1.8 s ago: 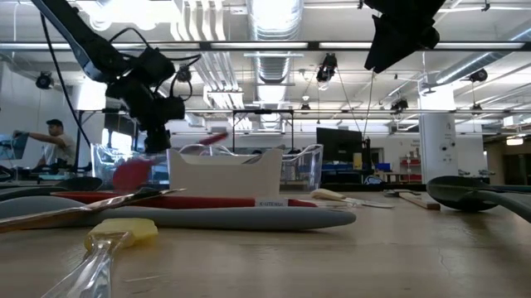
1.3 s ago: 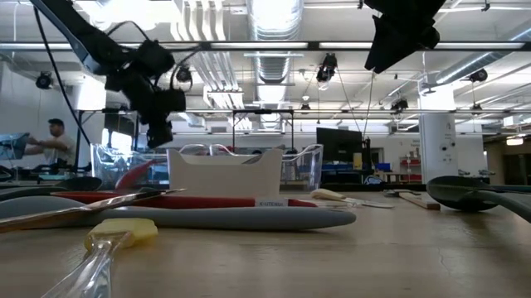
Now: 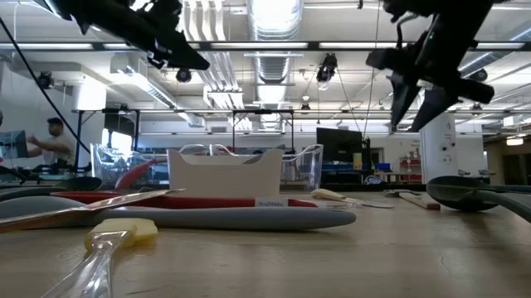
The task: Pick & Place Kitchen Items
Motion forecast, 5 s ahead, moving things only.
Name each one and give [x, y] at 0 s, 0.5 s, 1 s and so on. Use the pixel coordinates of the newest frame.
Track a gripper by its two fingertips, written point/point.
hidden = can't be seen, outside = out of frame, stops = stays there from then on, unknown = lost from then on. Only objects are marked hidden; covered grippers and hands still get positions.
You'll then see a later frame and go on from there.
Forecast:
gray spatula with wooden handle: [412, 199] [412, 199] [412, 199] [412, 199] [414, 199] [420, 199] [427, 199] [428, 198] [424, 172] [397, 119] [349, 99]
dark gray ladle: [475, 195] [475, 195] [475, 195] [475, 195] [477, 195] [490, 195] [503, 195] [506, 195] stops
robot's left gripper: [207, 68]/[209, 67] [210, 77]/[212, 77] [210, 79]/[211, 79] [208, 83]/[209, 83] [209, 81]/[210, 81] [208, 84]/[209, 84] [207, 84]/[209, 84] [207, 85]/[208, 85] [207, 85]/[208, 85] [207, 85]/[208, 85] [200, 62]/[201, 60]
robot's right gripper: [393, 127]/[410, 132] [384, 155]/[406, 161] [381, 173]/[398, 175] [389, 181]/[395, 181] [400, 186]/[418, 188] [395, 207]/[416, 209] [413, 205]/[427, 204] [415, 201]/[420, 200] [407, 169]/[412, 169] [372, 112]/[376, 112] [322, 85]/[323, 85]

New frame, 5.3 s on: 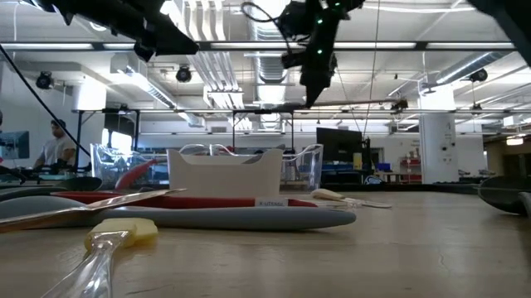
gray spatula with wooden handle: [325, 104] [300, 125] [278, 135] [276, 148] [275, 156] [273, 159] [271, 164] stops
robot's left gripper: [196, 52]/[198, 49] [196, 51]/[198, 48] [196, 52]/[198, 49] [196, 53]/[198, 50] [196, 53]/[198, 50] [196, 53]/[198, 50] [196, 53]/[198, 50] [196, 54]/[198, 51] [193, 60]/[195, 58] [179, 83]/[180, 81] [179, 79]/[179, 75]
robot's right gripper: [308, 106]/[308, 105] [287, 130]/[286, 129] [265, 139]/[264, 138] [260, 158]/[259, 156] [259, 163]/[258, 161] [261, 166]/[260, 164] [261, 154]/[259, 147] [282, 84]/[286, 82] [311, 56]/[317, 57] [295, 73]/[294, 75] [284, 67]/[281, 70]

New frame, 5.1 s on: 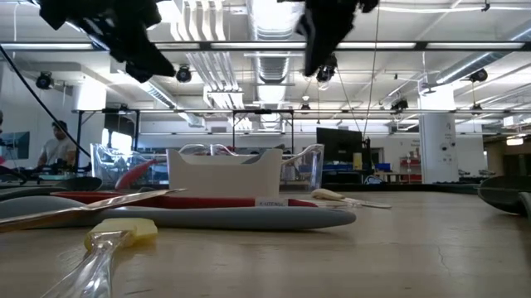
copper table knife: [81, 210] [81, 210] [81, 210] [81, 210] [81, 210] [81, 210] [79, 212] [73, 211] [134, 137] [196, 63] [238, 65]
robot's left gripper: [173, 75]/[170, 70] [170, 65]/[161, 66] [158, 107]/[142, 113] [146, 159]/[125, 167] [155, 158]/[119, 175] [147, 188]/[113, 203] [150, 204]/[118, 218] [134, 213]/[132, 214] [142, 161]/[142, 161] [198, 86]/[198, 86] [220, 102]/[220, 102]
robot's right gripper: [310, 75]/[307, 76] [331, 65]/[332, 65] [334, 60]/[335, 60] [333, 60]/[334, 60] [332, 60]/[333, 60] [332, 59]/[332, 59] [328, 58]/[329, 58] stops

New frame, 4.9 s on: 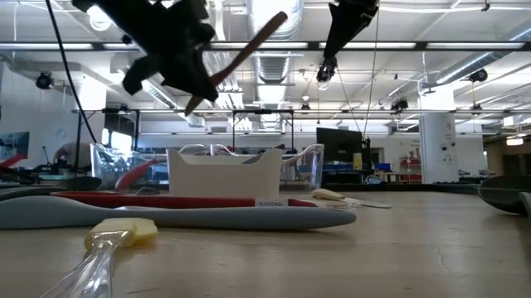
copper table knife: [236, 62] [245, 79] [245, 44] [245, 26] [253, 21] [266, 20] [277, 19] [280, 21] [291, 36] [275, 84] [257, 116]
robot's left gripper: [216, 98]/[216, 98] [232, 103]/[232, 103] [255, 65]/[255, 65] [254, 30]/[254, 30] [265, 28]/[265, 28] [280, 17]/[280, 17] [288, 19]/[288, 19] [285, 27]/[284, 23] [230, 71]/[230, 70] [196, 18]/[197, 17] [189, 18]/[191, 19]
robot's right gripper: [326, 58]/[327, 58] [328, 61]/[329, 61] [287, 30]/[289, 32] [269, 2]/[272, 6] outside/[265, 2] outside/[266, 4] [264, 4]/[264, 4] [271, 7]/[271, 7] [285, 27]/[285, 27] [271, 92]/[271, 92] [246, 121]/[246, 121]

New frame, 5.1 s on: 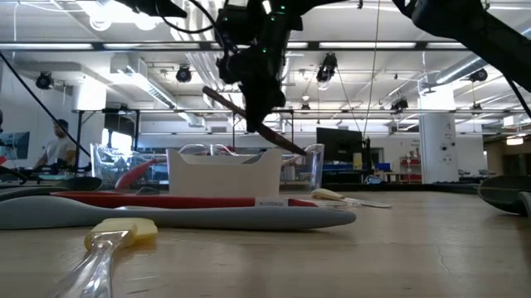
copper table knife: [254, 123] [251, 128] [252, 139] [255, 141] [250, 145] [244, 161] stops
robot's left gripper: [185, 15]/[187, 16] [183, 6]/[186, 6] [185, 9]/[188, 10] [185, 9]/[188, 10] [185, 10]/[188, 10] [184, 13]/[186, 14] [175, 30]/[176, 31] [151, 91]/[142, 92] [99, 129]/[84, 129] [73, 173]/[41, 172] [72, 199]/[35, 199]
robot's right gripper: [250, 129]/[250, 129] [246, 135]/[246, 135] [247, 148]/[247, 148] [251, 165]/[251, 165] [236, 158]/[238, 158] [227, 125]/[232, 128] [256, 61]/[259, 66] [280, 44]/[281, 47] [292, 66]/[294, 68] [290, 74]/[292, 76] [278, 67]/[280, 69]

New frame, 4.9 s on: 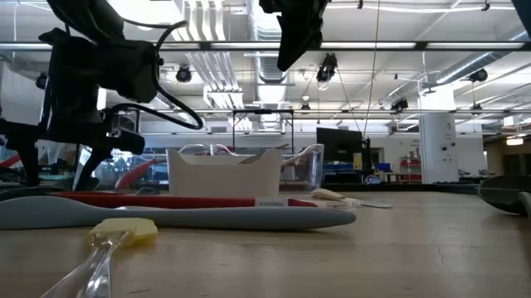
black serving spoon: [46, 190] [44, 191] [27, 191] [94, 108] [173, 82] [178, 104] [171, 129] [163, 147] [163, 150] [163, 154] [163, 157]
gray silicone spoon: [166, 216] [174, 217] [256, 223] stops
robot's left gripper: [71, 195]/[32, 195] [60, 198]/[41, 197] [42, 182]/[28, 180] [89, 132]/[77, 132] [184, 84]/[182, 86] [177, 112]/[178, 113] [167, 135]/[169, 137] [162, 151]/[163, 153] [159, 153]/[163, 159] [171, 118]/[178, 120] [203, 65]/[203, 54]
robot's right gripper: [280, 67]/[282, 69] [278, 70]/[279, 71] [278, 70]/[279, 72] [278, 70]/[279, 72] [295, 53]/[296, 53] [308, 44]/[309, 44] [309, 57]/[311, 57] [310, 68]/[311, 68] [307, 72]/[308, 72] [310, 63]/[312, 63] [330, 61]/[332, 62]

